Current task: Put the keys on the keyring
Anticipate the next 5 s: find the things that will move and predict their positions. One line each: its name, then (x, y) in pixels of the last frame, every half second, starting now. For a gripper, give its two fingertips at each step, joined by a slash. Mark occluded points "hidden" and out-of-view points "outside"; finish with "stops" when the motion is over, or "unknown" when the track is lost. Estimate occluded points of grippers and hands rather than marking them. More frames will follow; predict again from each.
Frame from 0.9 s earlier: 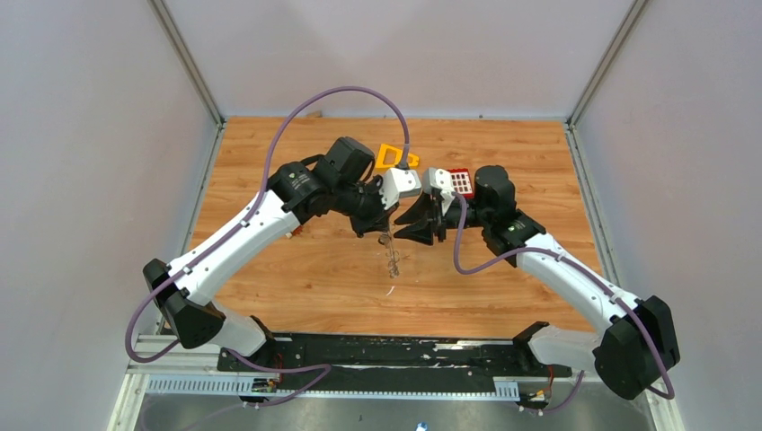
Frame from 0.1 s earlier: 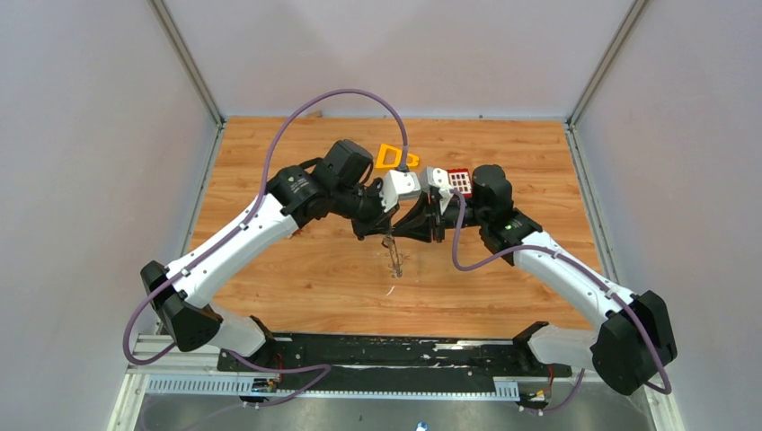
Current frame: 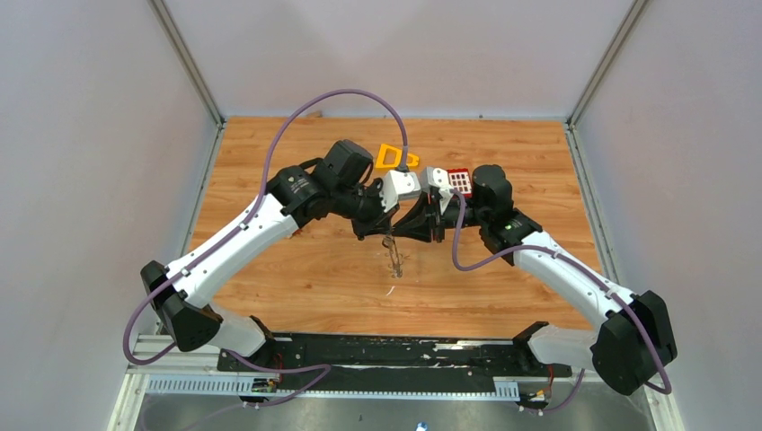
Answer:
robot's left gripper: (391, 233)/(391, 233) (391, 234)/(391, 234) (384, 226)/(387, 241) (385, 230)/(388, 256) (394, 236)/(395, 253) (395, 247)/(395, 251) (395, 248)/(395, 248) (390, 246)/(390, 246) (388, 244)/(388, 244) (386, 238)/(386, 238) (385, 232)/(385, 232)

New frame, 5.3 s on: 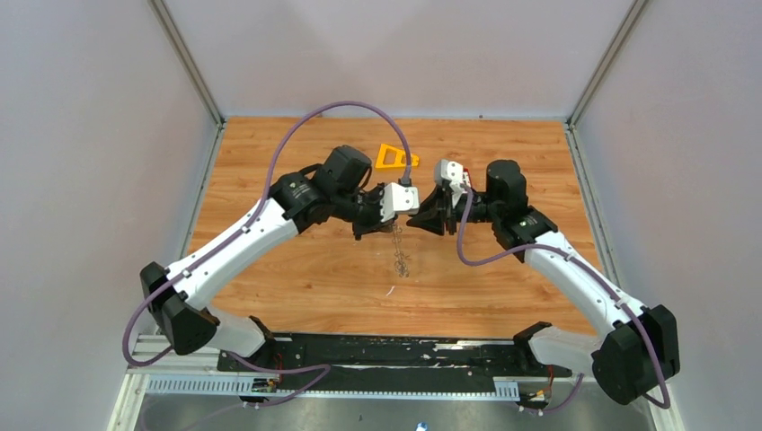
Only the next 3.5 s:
large metal keyring: (399, 249) (421, 229) (425, 228) (402, 252) stops
robot's left gripper: (391, 229)/(391, 229) (419, 210)/(419, 210) (404, 235)/(404, 235) (371, 271)/(371, 271) (362, 277)/(362, 277) (350, 271)/(355, 288) (325, 214)/(342, 240) (287, 182)/(318, 200)
robot's right gripper: (407, 221)/(408, 214) (440, 211)/(445, 197) (449, 214)/(456, 202) (451, 214)/(458, 202) (451, 215)/(458, 202) (451, 217)/(461, 199) (462, 203)/(490, 179) (474, 197)/(509, 182)

